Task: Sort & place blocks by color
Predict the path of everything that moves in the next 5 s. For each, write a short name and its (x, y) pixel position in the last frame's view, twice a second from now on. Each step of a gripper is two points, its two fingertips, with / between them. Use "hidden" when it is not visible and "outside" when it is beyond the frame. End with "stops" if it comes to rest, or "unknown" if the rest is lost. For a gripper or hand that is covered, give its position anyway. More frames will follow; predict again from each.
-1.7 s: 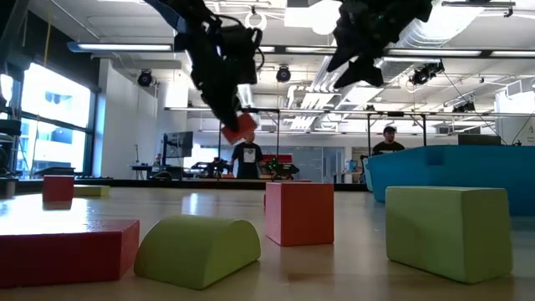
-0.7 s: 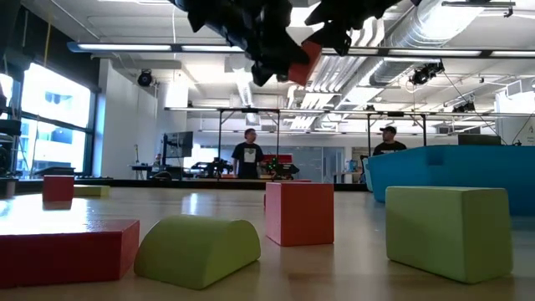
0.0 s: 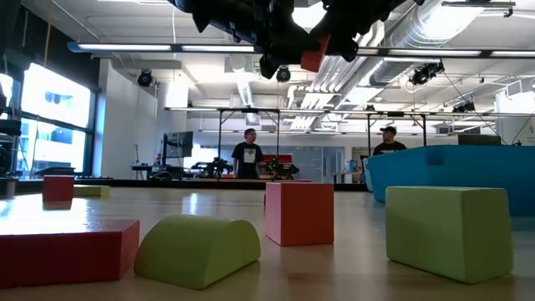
orange-red rectangular block: (315, 52) (347, 69) (380, 85) (412, 102) (489, 120) hidden hidden hidden hidden hidden hidden
robot's left gripper: (316, 63)/(318, 56) (316, 65)/(318, 57) (310, 74)/(316, 60) (309, 77)/(315, 63) (308, 77)/(315, 62) (305, 81)/(312, 69) (291, 95)/(298, 85) (284, 95)/(292, 87) (277, 93)/(285, 85) (271, 92)/(281, 83) (264, 95)/(276, 86)
robot's right gripper: (312, 37)/(311, 52) (313, 39)/(312, 48) (335, 64)/(335, 72) (403, 97)/(404, 103) (486, 116)/(487, 118) (529, 148)/(531, 148) (512, 154)/(515, 154) (480, 144)/(488, 147) (382, 120)/(390, 129) (308, 80)/(315, 88) (301, 88)/(309, 93)

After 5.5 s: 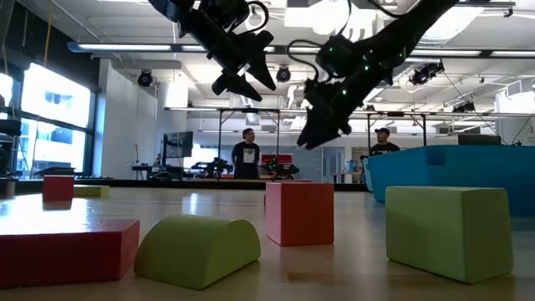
flat green block: hidden hidden hidden hidden (326, 189) (336, 141) (380, 98) (474, 65) hidden hidden hidden
robot's left gripper: (259, 98)/(272, 89) (257, 100)/(270, 92) (256, 101)/(269, 93) (256, 101)/(269, 93) (253, 104)/(266, 96) (249, 108)/(261, 101) (247, 110)/(258, 104) (253, 108)/(263, 102) (266, 99)/(279, 85) (270, 77)/(283, 52) (235, 49)/(245, 2)
robot's right gripper: (298, 144)/(306, 148) (306, 174)/(311, 175) (308, 180)/(312, 180) (312, 198)/(316, 197) (325, 192)/(328, 192) (337, 141)/(341, 144) (377, 93)/(381, 101) (491, 57)/(489, 71) outside outside outside

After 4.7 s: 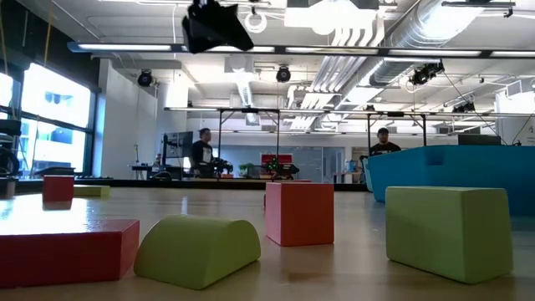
long flat red block: (64, 253) (64, 253) (64, 253) (64, 253) (64, 253) (64, 253) (68, 247) (73, 245) (111, 195) (177, 149) (243, 112)
robot's left gripper: (264, 66)/(276, 33) (204, 38)/outside (165, 82)/(165, 29) (125, 183)/(109, 167) (121, 227)/(99, 228) (152, 224)/(141, 229) (150, 255)/(141, 273) (150, 260)/(142, 271) (187, 211)/(186, 213) (211, 168)/(211, 169) (253, 129)/(253, 130)

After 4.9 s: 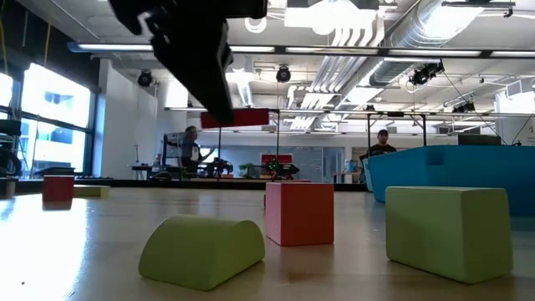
long flat red block: (235, 118) (277, 89) (284, 77) (292, 65) (301, 55) (312, 74) (328, 105) (349, 116) (374, 138) hidden hidden
robot's left gripper: (246, 134)/(247, 135) (277, 101)/(277, 102) (289, 74)/(289, 75) (291, 72)/(291, 74) (300, 63)/(301, 65) (301, 61)/(303, 64) (287, 71)/(292, 75) (264, 84)/(272, 88) (251, 90)/(259, 93) (244, 92)/(253, 95) (244, 92)/(254, 95)
robot's right gripper: outside (472, 72)/(465, 98) (336, 45)/(347, 72) (305, 50)/(318, 73) (301, 50)/(310, 67) (308, 65)/(310, 70) (325, 101)/(327, 104) (343, 113)/(345, 115) (374, 133)/(376, 134) (390, 160)/(393, 161) (394, 164)/(401, 163)

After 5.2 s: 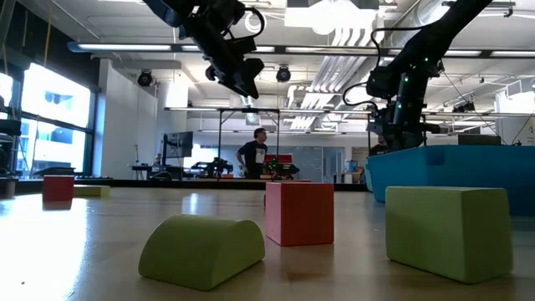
small orange-red cube: (303, 187) (303, 187) (303, 187) (303, 187) (303, 187) (303, 187) (303, 187) (303, 187) (303, 187) (304, 187) (313, 180)
robot's left gripper: (243, 92)/(253, 95) (236, 99)/(245, 101) (220, 114)/(229, 116) (215, 121)/(224, 122) stops
robot's right gripper: (392, 164)/(401, 163) (378, 144)/(388, 148) (335, 103)/(342, 109) (314, 71)/(320, 77) (305, 55)/(312, 62) (293, 102)/(302, 108) (293, 139)/(305, 143) (292, 158)/(303, 162) (294, 175)/(305, 176) (297, 185)/(307, 186) (309, 184)/(316, 184)

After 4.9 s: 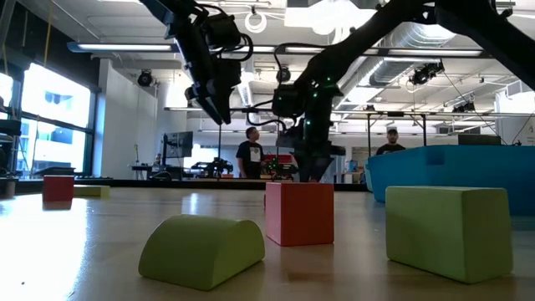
small orange-red cube: (309, 186) (330, 153) (355, 127) (395, 126) hidden hidden hidden hidden hidden hidden hidden
robot's left gripper: (217, 121)/(226, 121) (218, 120)/(225, 121) (219, 120)/(226, 121) (216, 121)/(223, 123) (217, 121)/(224, 122) (220, 121)/(227, 122) (199, 127)/(208, 128) (143, 148)/(148, 149) (102, 165)/(98, 166) (80, 180)/(68, 181) (90, 191)/(76, 194)
robot's right gripper: (306, 186)/(312, 186) (319, 153)/(326, 153) (353, 126)/(362, 124) (398, 132)/(405, 126) (424, 165)/(431, 160) (427, 159)/(441, 157) (419, 138)/(432, 139) (416, 126)/(429, 129) (414, 125)/(428, 129) (411, 127)/(426, 130) (409, 127)/(424, 131)

